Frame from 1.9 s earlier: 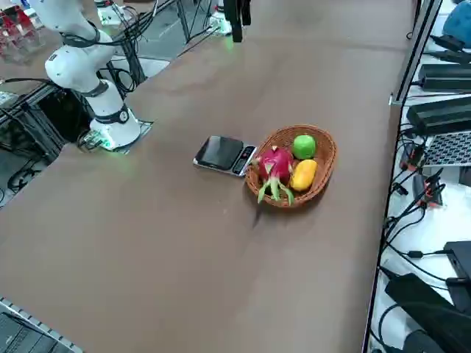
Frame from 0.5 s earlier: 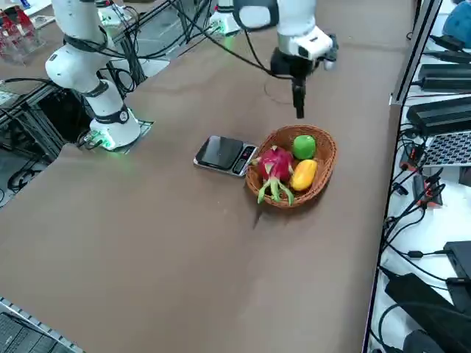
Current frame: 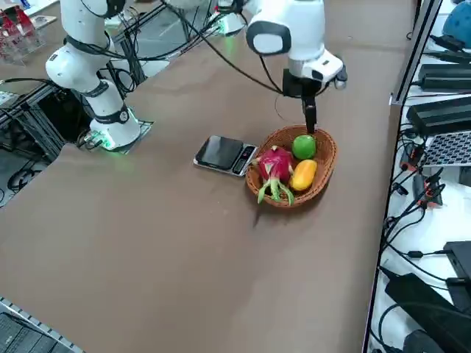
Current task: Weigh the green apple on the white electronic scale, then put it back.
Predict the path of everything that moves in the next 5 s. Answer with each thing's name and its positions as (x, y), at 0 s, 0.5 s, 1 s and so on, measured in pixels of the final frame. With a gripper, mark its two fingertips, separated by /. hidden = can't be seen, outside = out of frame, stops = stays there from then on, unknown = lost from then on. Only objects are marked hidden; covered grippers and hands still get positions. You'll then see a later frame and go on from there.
green apple: (304, 147) (304, 147) (304, 147) (304, 147) (303, 147) (299, 143) (283, 125) (267, 107) (232, 121) (227, 129) (222, 137)
gripper: (311, 134)/(308, 115) (312, 144)/(307, 125) (312, 149)/(307, 132) (309, 156)/(304, 138) (307, 158)/(302, 141) (308, 155)/(303, 142) (299, 127)/(296, 114) (268, 118)/(267, 105) (233, 132)/(235, 119) (221, 141)/(224, 128) (219, 149)/(222, 136)

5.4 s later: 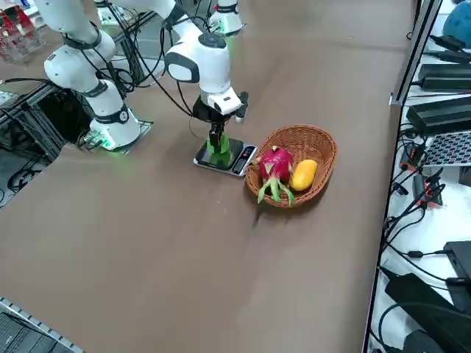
gripper: (218, 152)/(221, 139) (217, 153)/(221, 139) (220, 151)/(225, 134) (228, 128)/(235, 111) (235, 86)/(243, 69) (234, 62)/(242, 45) (227, 42)/(236, 26) (219, 26)/(229, 11) (219, 27)/(229, 11) (224, 55)/(233, 39) (227, 100)/(236, 82)

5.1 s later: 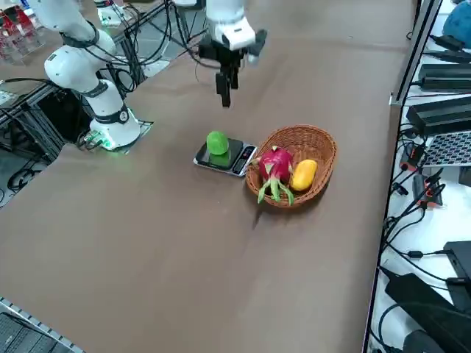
green apple: (217, 143) (217, 143) (217, 143) (217, 143) (217, 143) (217, 143) (217, 143) (229, 135) (240, 128) (256, 126) (278, 131)
gripper: (226, 107)/(234, 90) (220, 128)/(226, 110) (219, 137)/(224, 119) (218, 143)/(222, 126) (215, 145)/(219, 128) (214, 151)/(218, 134) (214, 154)/(218, 138) (216, 152)/(219, 139) (231, 142)/(234, 130) (262, 131)/(263, 118) (290, 138)/(290, 125)

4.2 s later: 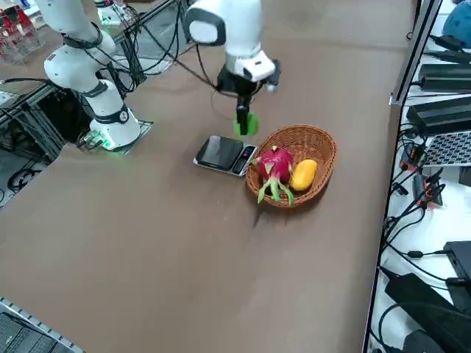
green apple: (246, 124) (267, 129) (288, 134) (298, 139) (296, 144) stops
gripper: (244, 133)/(246, 121) (278, 136)/(278, 122) (297, 140)/(296, 127) (298, 148)/(297, 134) (295, 153)/(294, 139) (305, 149)/(303, 130) (311, 121)/(310, 102) (290, 79)/(294, 62) (255, 40)/(264, 24) (226, 28)/(237, 13) (215, 28)/(227, 14)

